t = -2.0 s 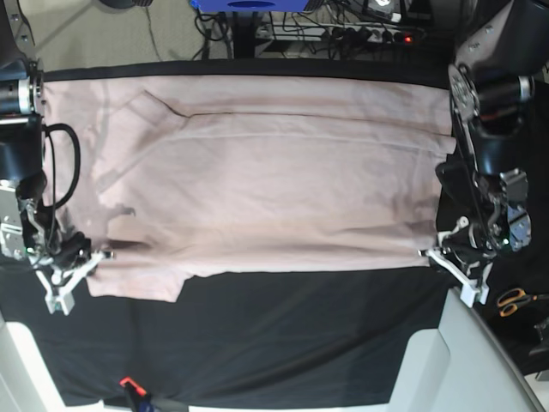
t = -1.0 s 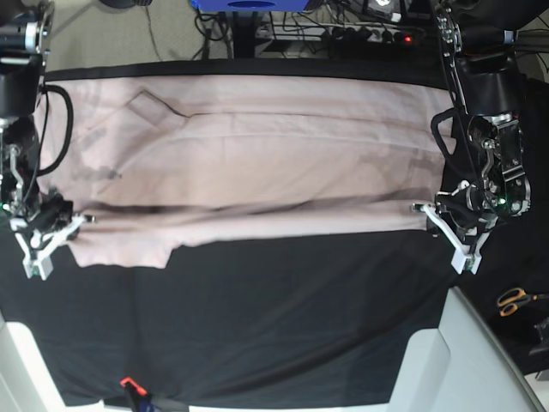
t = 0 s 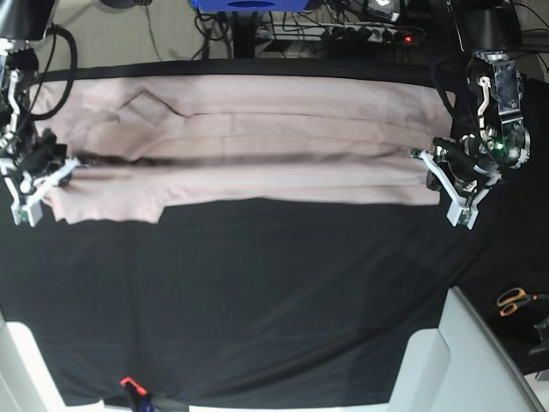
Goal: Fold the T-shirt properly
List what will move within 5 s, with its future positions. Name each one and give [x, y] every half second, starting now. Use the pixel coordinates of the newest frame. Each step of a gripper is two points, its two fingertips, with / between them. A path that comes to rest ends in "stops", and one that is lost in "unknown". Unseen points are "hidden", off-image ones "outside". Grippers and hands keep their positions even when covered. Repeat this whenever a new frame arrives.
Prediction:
robot's left gripper: [432, 188]/[431, 187] [438, 180]/[436, 180] [443, 174]/[441, 173] [439, 159]/[437, 158] [439, 159]/[437, 159] [441, 153]/[434, 151] [490, 188]/[462, 183] [425, 166]/[425, 166] [430, 157]/[429, 157] [440, 166]/[440, 166] [440, 167]/[440, 167]
robot's right gripper: [66, 188]/[64, 188] [70, 172]/[69, 172] [76, 157]/[75, 157] [77, 154]/[76, 154] [76, 156]/[75, 156] [68, 149]/[45, 142] [56, 212]/[32, 208] [72, 203]/[71, 203] [50, 191]/[49, 191] [36, 202]/[36, 202] [88, 169]/[87, 169]

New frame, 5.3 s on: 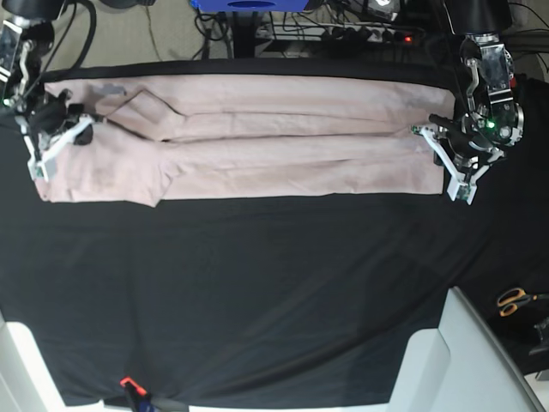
robot's left gripper: [438, 162]/[438, 162] [438, 162]/[438, 161] [438, 161]/[437, 161] [439, 162]/[438, 162] [438, 161]/[438, 161] [439, 161]/[439, 161] [453, 159]/[453, 159] [453, 159]/[453, 159] [490, 176]/[489, 176] [501, 127]/[471, 135] [468, 144]/[437, 151]
robot's right gripper: [87, 144]/[87, 144] [89, 174]/[89, 174] [133, 156]/[132, 156] [119, 138]/[118, 138] [139, 163]/[139, 163] [133, 141]/[132, 141] [91, 179]/[91, 179] [81, 166]/[80, 166] [79, 188]/[78, 188] [85, 173]/[85, 173] [85, 173]/[84, 173]

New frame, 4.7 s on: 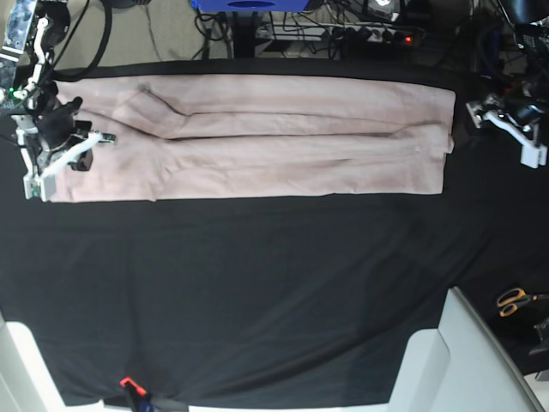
pale pink T-shirt: [242, 137] [242, 137] [242, 137] [228, 138] [215, 138] [195, 138] [186, 138] stops
robot's left gripper: [490, 141]/[458, 146] [466, 148]/[437, 157] [447, 152]/[422, 156] [420, 154]/[417, 154] [360, 155]/[357, 153] [283, 151]/[279, 148] [241, 152]/[238, 150] [224, 147]/[220, 145] [225, 160]/[221, 157] [223, 160]/[220, 158] [213, 155]/[184, 133]

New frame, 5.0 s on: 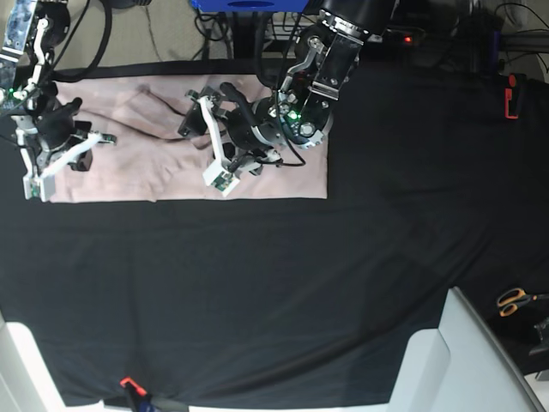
robot's left gripper: [213, 155]/[184, 133] [159, 143]/[136, 112] [317, 190]/[317, 190] [309, 159]/[308, 159] [276, 150]/[275, 150] [248, 136]/[248, 136] [210, 131]/[210, 131] [438, 139]/[438, 139] [484, 96]/[484, 96] [477, 86]/[477, 86] [470, 87]/[469, 87]
robot's right gripper: [85, 173]/[84, 173] [84, 173]/[83, 173] [159, 187]/[158, 187] [148, 182]/[147, 182] [120, 172]/[119, 172] [114, 174]/[113, 174] [112, 176]/[111, 176] [46, 179]/[46, 179] [31, 147]/[12, 128] [37, 139]/[21, 118] [56, 148]/[39, 129]

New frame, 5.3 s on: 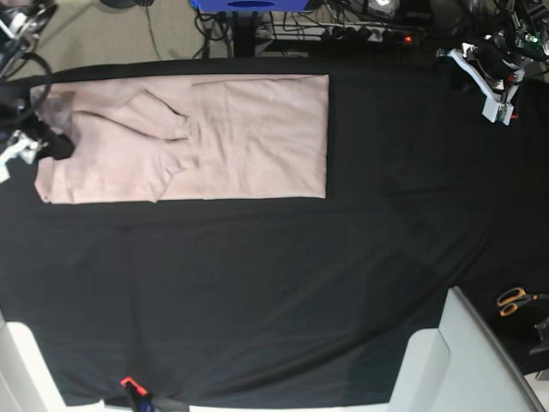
pale pink T-shirt: [183, 138] [187, 139] [190, 139] [196, 140] [222, 140] [246, 138] [248, 138] stops
robot's right gripper: [73, 151]/[57, 134] [83, 146]/[69, 136] [93, 145]/[91, 144] [83, 173]/[80, 173] [170, 171]/[166, 171] [243, 156]/[239, 156] [259, 152]/[255, 153] [279, 148]/[275, 149] [288, 142]/[284, 144] [303, 139]/[282, 153] [321, 123]/[304, 142]

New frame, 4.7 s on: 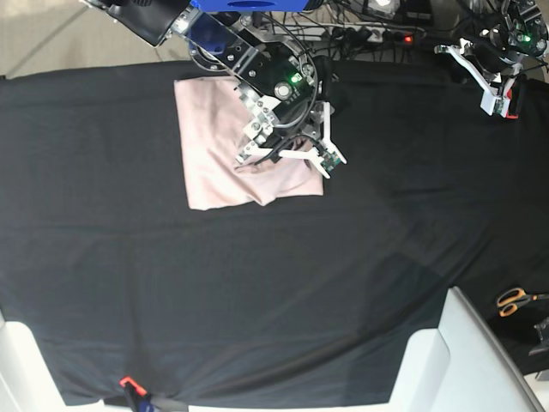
robot's left gripper: [454, 80]/[454, 80] [454, 80]/[454, 80] [452, 80]/[452, 80] [454, 83]/[454, 83] [455, 81]/[455, 80] [453, 82]/[452, 82] [440, 111]/[432, 109] [375, 145]/[342, 134] [332, 126]/[298, 117] [298, 131]/[265, 119] [283, 126]/[279, 125]
robot's right gripper: [309, 133]/[290, 149] [325, 118]/[309, 139] [341, 146]/[327, 173] [225, 165]/[225, 166] [274, 159]/[273, 160] [297, 186]/[296, 187] [194, 160]/[194, 160] [177, 117]/[176, 117] [150, 122]/[150, 122] [137, 125]/[137, 126] [112, 129]/[111, 129]

